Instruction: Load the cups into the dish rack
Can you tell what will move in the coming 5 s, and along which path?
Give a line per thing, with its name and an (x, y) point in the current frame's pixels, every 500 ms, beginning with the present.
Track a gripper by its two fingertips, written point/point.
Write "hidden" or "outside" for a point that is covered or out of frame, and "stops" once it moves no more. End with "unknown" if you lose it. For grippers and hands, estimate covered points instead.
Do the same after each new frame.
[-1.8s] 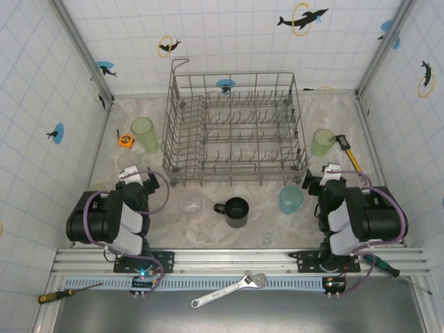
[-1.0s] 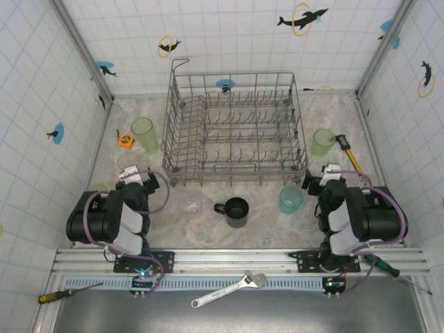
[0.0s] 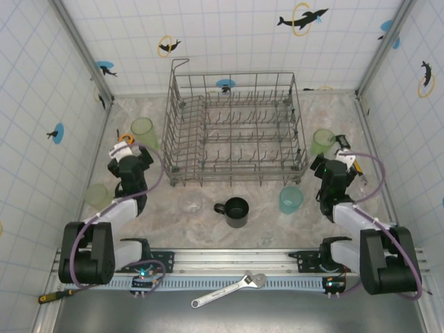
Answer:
grey wire dish rack: (234, 130) (234, 130) (234, 131) (231, 132) (229, 131) (230, 127) (231, 123) (230, 119) stops
black mug: (234, 212) (234, 212) (234, 212) (234, 212) (234, 212) (234, 212) (234, 212) (234, 212) (234, 212) (240, 208) (249, 203)
robot's left gripper: (116, 157)/(139, 146) (128, 147)/(148, 132) (144, 172)/(163, 157) (167, 183)/(189, 174) (189, 183)/(213, 179) (201, 179)/(225, 176) (212, 162)/(237, 161) (218, 176)/(242, 183) (220, 192)/(239, 203) (229, 202)/(235, 206) (236, 202)/(238, 203)
robot's right gripper: (322, 154)/(346, 164) (316, 150)/(340, 160) (315, 153)/(339, 161) (308, 155)/(333, 162) (305, 150)/(330, 157) (319, 122)/(343, 132) (323, 125)/(348, 136) (321, 138)/(346, 148) (320, 138)/(345, 148) (318, 140)/(343, 150) (318, 144)/(343, 154)

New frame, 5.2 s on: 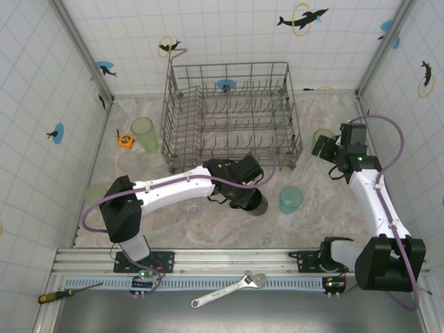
black mug: (253, 201) (258, 183) (264, 162) (269, 143) (257, 124) (251, 113) (244, 102) (240, 96) stops
robot's left gripper: (243, 196)/(244, 197) (250, 183)/(251, 183) (251, 158)/(252, 158) (256, 142)/(257, 142) (243, 121)/(244, 121) (232, 102)/(233, 101) (234, 104)/(235, 103) (238, 106)/(238, 105) stops
robot's right gripper: (317, 144)/(342, 154) (316, 143)/(340, 154) (315, 142)/(339, 153) (315, 139)/(338, 150) (310, 135)/(333, 145) (285, 124)/(305, 129) (271, 110)/(283, 113) (262, 103)/(269, 107) (251, 95)/(256, 101) (243, 89)/(247, 96) (240, 88)/(242, 94)

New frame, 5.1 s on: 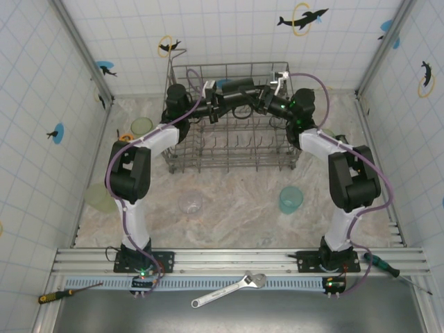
black mug: (239, 94) (241, 97) (244, 100) (229, 90) (221, 96) (223, 96) (225, 99) (225, 101) (223, 105) stops
robot's left gripper: (239, 104)/(239, 103) (236, 110)/(236, 101) (212, 102)/(215, 90) (169, 88)/(182, 74) (134, 98)/(154, 86) (127, 112)/(150, 102) (128, 110)/(149, 100) stops
robot's right gripper: (241, 87)/(242, 94) (244, 90)/(246, 96) (244, 92)/(251, 99) (225, 85)/(240, 89) (212, 92)/(232, 91) (215, 93)/(235, 91) (217, 96)/(236, 95) (218, 96)/(236, 95) (216, 102)/(234, 101) (213, 104)/(231, 101) (209, 101)/(230, 99)

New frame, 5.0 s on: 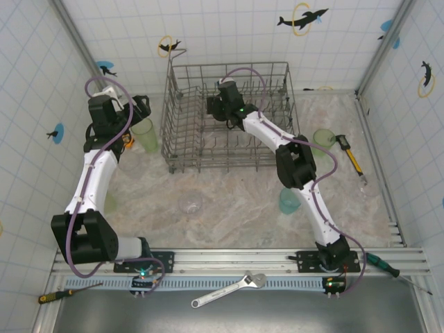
robot's left gripper: (128, 110)/(147, 98) (127, 110)/(146, 98) (124, 109)/(144, 97) (117, 116)/(138, 103) (122, 137)/(142, 122) (126, 160)/(145, 145) (144, 171)/(165, 158) (141, 174)/(162, 161) stops
robot's right gripper: (209, 101)/(230, 99) (210, 89)/(233, 87) (216, 95)/(241, 92) (239, 108)/(265, 106) (264, 119)/(291, 119) (275, 128)/(301, 128) (280, 131)/(305, 132) (299, 134)/(325, 139) (307, 127)/(330, 131) (310, 136)/(321, 137) (314, 134)/(314, 134)

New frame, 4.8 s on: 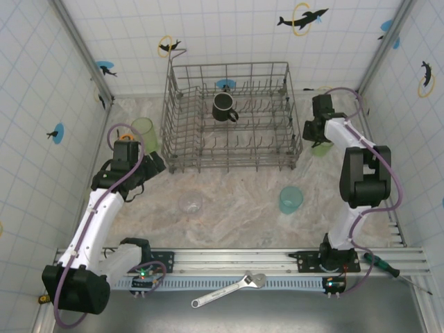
short green translucent cup: (322, 142) (323, 136) hidden hidden hidden (240, 106) (239, 104) (236, 101) (231, 97) (226, 99) (228, 101)
robot's left gripper: (140, 174)/(161, 161) (135, 174)/(157, 160) (132, 165)/(155, 151) (137, 146)/(158, 132) (151, 126)/(169, 110) (170, 107)/(186, 91) (199, 106)/(213, 91) (209, 103)/(218, 85) (215, 102)/(221, 83) (219, 102)/(223, 87) (221, 102)/(224, 88)
robot's right gripper: (312, 135)/(315, 136) (312, 133)/(313, 133) (303, 98)/(303, 98) (269, 99)/(269, 99) (250, 95)/(250, 95) (238, 104)/(238, 104) (243, 101)/(243, 101) (242, 99)/(242, 99) (240, 94)/(240, 94) (234, 98)/(234, 98) (232, 97)/(233, 98)

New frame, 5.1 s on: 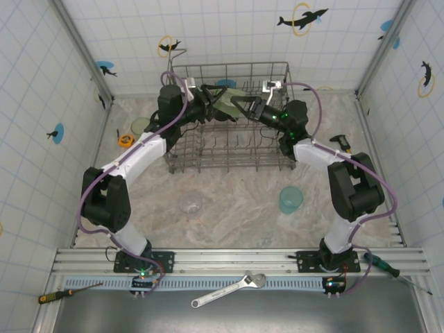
short green translucent cup: (228, 101) (239, 88) (244, 90) (244, 96) (245, 96) (245, 99) (247, 104) (248, 109) stops
robot's left gripper: (222, 102)/(226, 89) (221, 83)/(230, 72) (230, 84)/(245, 78) (231, 86)/(247, 82) (235, 89)/(251, 86) (239, 95)/(254, 93) (241, 96)/(257, 97) (243, 93)/(265, 95) (238, 72)/(261, 70) (223, 96)/(246, 93) (204, 121)/(227, 116)
robot's right gripper: (233, 97)/(233, 99) (261, 98)/(269, 104) (289, 109)/(306, 115) (303, 116)/(326, 120) (303, 125)/(325, 131) (303, 130)/(326, 135) (304, 131)/(327, 136) (303, 131)/(326, 136) (303, 132)/(326, 138) (300, 142)/(324, 149) (294, 162)/(319, 167)

